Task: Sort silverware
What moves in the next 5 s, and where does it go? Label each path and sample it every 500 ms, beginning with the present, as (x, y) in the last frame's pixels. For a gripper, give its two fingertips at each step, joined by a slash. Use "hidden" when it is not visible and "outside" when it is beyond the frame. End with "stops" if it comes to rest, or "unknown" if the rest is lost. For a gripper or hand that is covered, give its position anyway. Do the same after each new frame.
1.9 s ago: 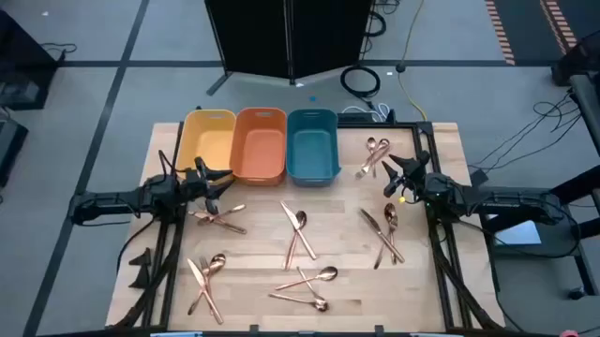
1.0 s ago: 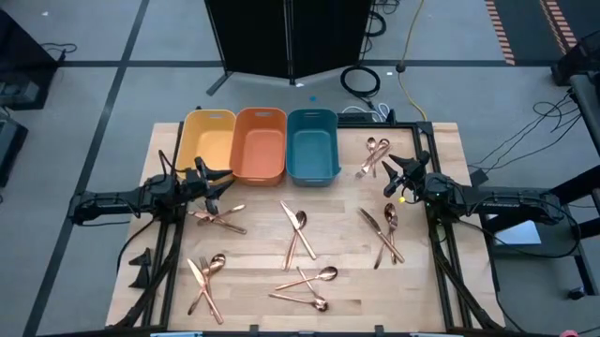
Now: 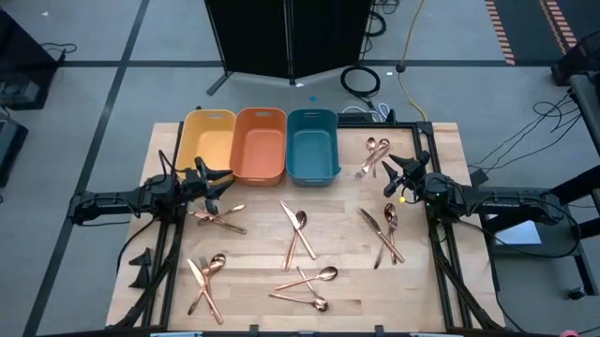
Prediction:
robot's left gripper: (233, 173)/(236, 181) (233, 173)/(236, 181) (233, 173)/(236, 181) (233, 173)/(235, 181) (235, 178)/(235, 183) (238, 170)/(240, 174) (252, 177)/(255, 184) (253, 201)/(255, 209) (245, 224)/(244, 232) (242, 225)/(240, 233) (240, 226)/(238, 234)
robot's right gripper: (382, 161)/(388, 156) (382, 161)/(388, 156) (382, 161)/(388, 156) (382, 161)/(388, 155) (382, 159)/(388, 154) (382, 158)/(389, 153) (374, 157)/(378, 149) (330, 184)/(332, 176) (324, 213)/(324, 204) stops

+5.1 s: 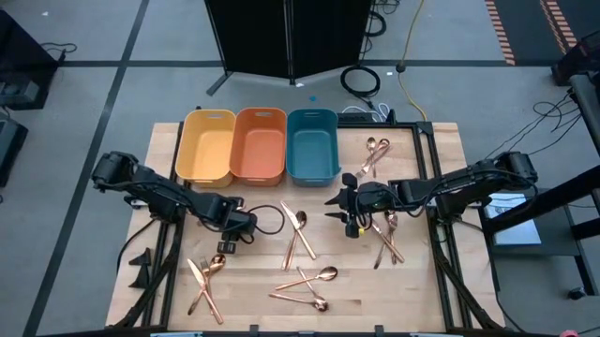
copper knife: hidden (215, 224) (218, 221) hidden (272, 224) (272, 223) stops
robot's left gripper: (240, 226)/(239, 234) (240, 229)/(239, 232) (245, 230)/(245, 231) (254, 226)/(254, 226) (272, 225)/(272, 225) (275, 225)/(275, 225) (277, 224)/(277, 224) (279, 223)/(279, 223) (275, 219)/(275, 226) (268, 226)/(267, 233) (265, 224)/(265, 230)
robot's right gripper: (325, 214)/(325, 205) (325, 213)/(325, 204) (325, 213)/(325, 204) (322, 213)/(323, 204) (292, 225)/(291, 216) (281, 230)/(280, 221) (281, 226)/(281, 217) (281, 221)/(281, 219) stops

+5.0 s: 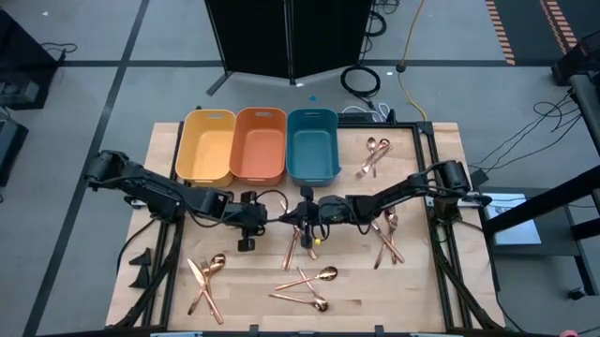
copper knife: (276, 220) (276, 220) (265, 210) (251, 158) (211, 119) (211, 128) (221, 148) (226, 153) stops
robot's left gripper: (265, 224)/(265, 230) (266, 225)/(266, 226) (263, 208)/(263, 209) (259, 159)/(258, 159) (218, 124)/(218, 124) (194, 125)/(194, 125) (202, 140)/(202, 140) (213, 145)/(206, 148) (234, 132)/(232, 140) (269, 196)/(266, 205) (300, 227)/(295, 234)
robot's right gripper: (281, 217)/(281, 217) (280, 219)/(281, 216) (299, 208)/(300, 196) (331, 180)/(336, 170) (335, 177)/(340, 167) (337, 177)/(342, 167) (335, 169)/(341, 160) (334, 168)/(340, 159) (328, 176)/(333, 166) (325, 226)/(326, 215) (331, 235)/(332, 225)

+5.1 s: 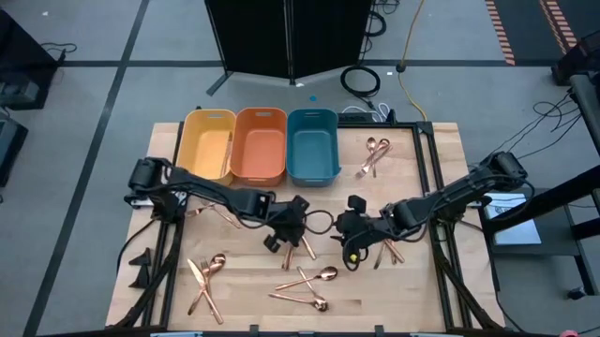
copper knife: (298, 229) (298, 229) (298, 229) (298, 227) (298, 225) (298, 223) hidden hidden hidden hidden (213, 154)
robot's left gripper: (304, 228)/(299, 235) (308, 236)/(303, 243) (304, 231)/(299, 238) (302, 235)/(298, 240) (304, 237)/(303, 239) (301, 225)/(301, 225) (243, 183)/(243, 183) (211, 146)/(211, 146) (200, 143)/(200, 143) (199, 156)/(199, 156) (213, 155)/(207, 158)
robot's right gripper: (332, 237)/(333, 226) (333, 234)/(334, 223) (331, 228)/(333, 217) (331, 228)/(333, 217) (332, 228)/(334, 217) (336, 222)/(339, 211) (337, 219)/(340, 209) (335, 219)/(337, 209) (336, 215)/(339, 204) stops

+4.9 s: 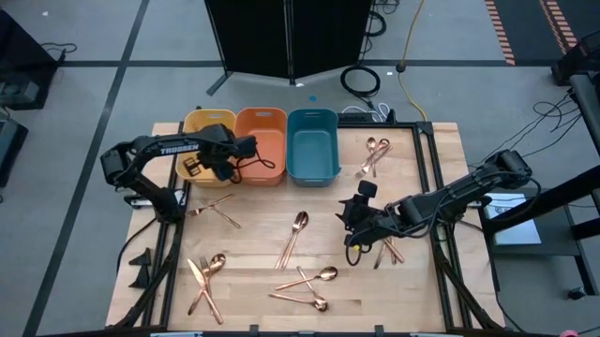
robot's left gripper: (210, 156)/(206, 158) (225, 146)/(219, 153) (238, 192)/(241, 199) (226, 260)/(223, 270) (209, 284)/(202, 292) (211, 293)/(203, 300) (211, 297)/(204, 305) (213, 297)/(205, 303) (208, 300)/(206, 302) (209, 294)/(207, 295) (207, 290)/(206, 291)
robot's right gripper: (337, 213)/(340, 202) (337, 213)/(340, 202) (334, 214)/(337, 203) (331, 221)/(333, 210) (328, 227)/(331, 216) (319, 244)/(322, 234) stops

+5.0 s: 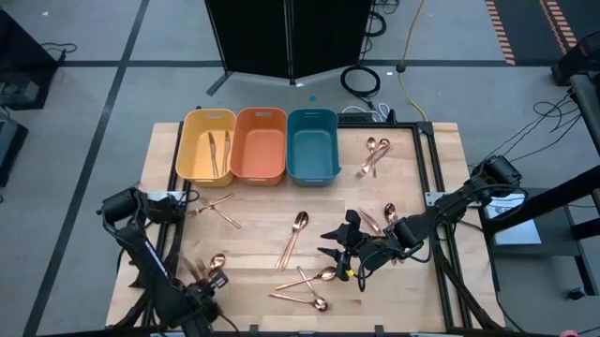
copper knife: (202, 285) (224, 229) (220, 176) (197, 125) (198, 125) (206, 138) (214, 150) stops
robot's left gripper: (207, 290)/(206, 291) (237, 244)/(236, 245) (230, 159)/(229, 160) (204, 128)/(203, 129) (197, 144)/(196, 145) (211, 149)/(206, 152) (218, 138)/(211, 145) (245, 150)/(245, 161) (293, 204)/(291, 216) (345, 225)/(342, 236) (384, 231)/(379, 241)
robot's right gripper: (319, 248)/(321, 237) (318, 244)/(321, 233) (319, 235)/(322, 225) (323, 227)/(326, 217) (326, 223)/(330, 213) (324, 210)/(328, 200) (317, 202)/(321, 192) (333, 210)/(337, 200) (361, 232)/(364, 222) (380, 240)/(385, 231) (397, 245)/(403, 236)

